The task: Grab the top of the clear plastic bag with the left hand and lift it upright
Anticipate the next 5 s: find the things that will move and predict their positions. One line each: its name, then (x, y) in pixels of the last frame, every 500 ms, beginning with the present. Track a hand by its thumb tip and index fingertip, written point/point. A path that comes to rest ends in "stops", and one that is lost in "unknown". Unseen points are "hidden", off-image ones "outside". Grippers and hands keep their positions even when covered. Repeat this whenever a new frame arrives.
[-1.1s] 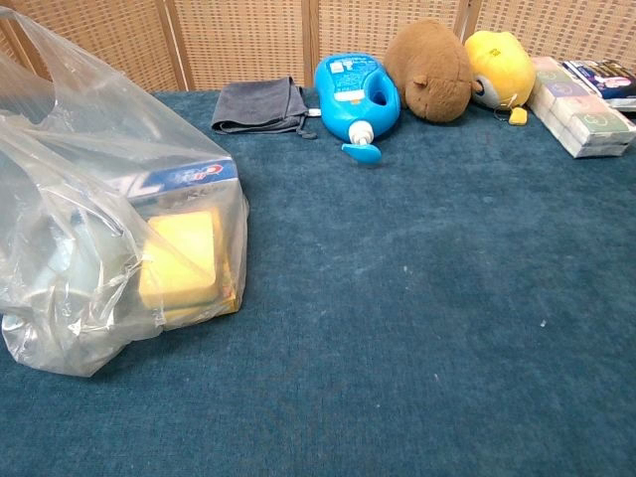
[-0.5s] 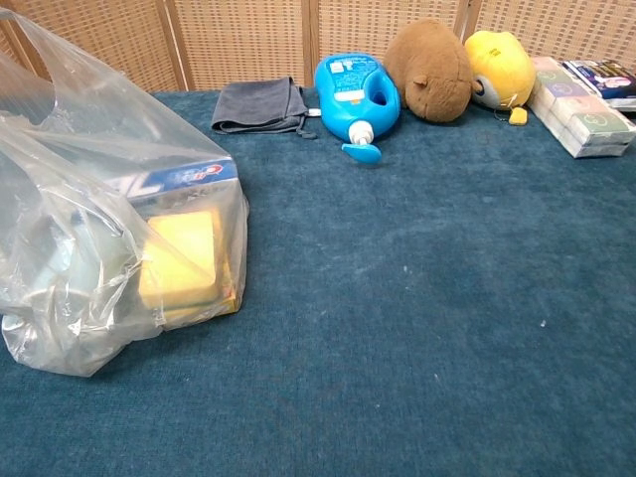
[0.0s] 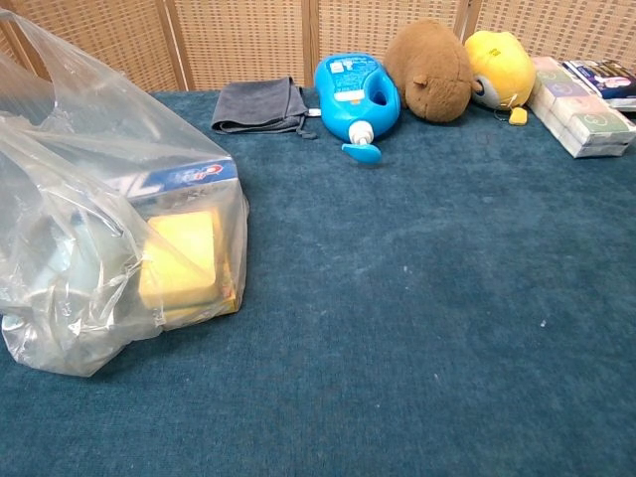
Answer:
left robot hand: outside outside outside outside outside outside outside outside (6, 25)/(14, 48) (2, 13)/(23, 41) (2, 7)/(29, 37)

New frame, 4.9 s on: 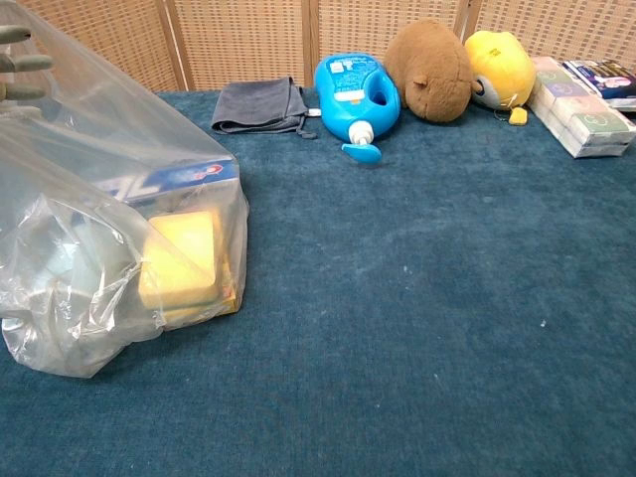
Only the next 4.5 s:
clear plastic bag with items: (106, 212) (106, 214) (106, 215) (107, 210) (107, 205) (108, 200) (108, 195) (110, 186) (117, 166) (134, 113)
left robot hand: (3, 4)/(30, 34) (1, 37)/(22, 68) (0, 49)/(18, 79) (6, 8)/(34, 33) (19, 2)/(64, 10) (28, 0)/(74, 0) outside outside outside outside

